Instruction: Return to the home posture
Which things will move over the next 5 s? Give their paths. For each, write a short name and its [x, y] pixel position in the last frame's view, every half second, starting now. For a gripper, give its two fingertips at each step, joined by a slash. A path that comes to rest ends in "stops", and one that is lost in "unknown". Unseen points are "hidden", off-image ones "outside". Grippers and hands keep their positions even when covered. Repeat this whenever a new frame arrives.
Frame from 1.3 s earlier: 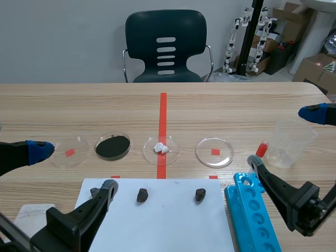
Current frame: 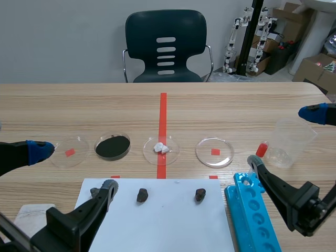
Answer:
robot's left gripper: [51, 152]/[107, 182] [51, 152]/[107, 182] [51, 152]/[107, 182] [51, 152]/[107, 182] [52, 153]/[107, 182] [41, 144]/[97, 173] [36, 136]/[90, 169] [34, 134]/[88, 167] [34, 140]/[87, 173] stops
robot's right gripper: [254, 161]/[302, 116] [254, 161]/[302, 116] [255, 175]/[304, 126] [238, 155]/[296, 94] [208, 188]/[263, 112] [218, 176]/[276, 108] [278, 116]/outside [271, 133]/[335, 76] [278, 120]/outside [270, 138]/[334, 100] [269, 136]/[332, 97]

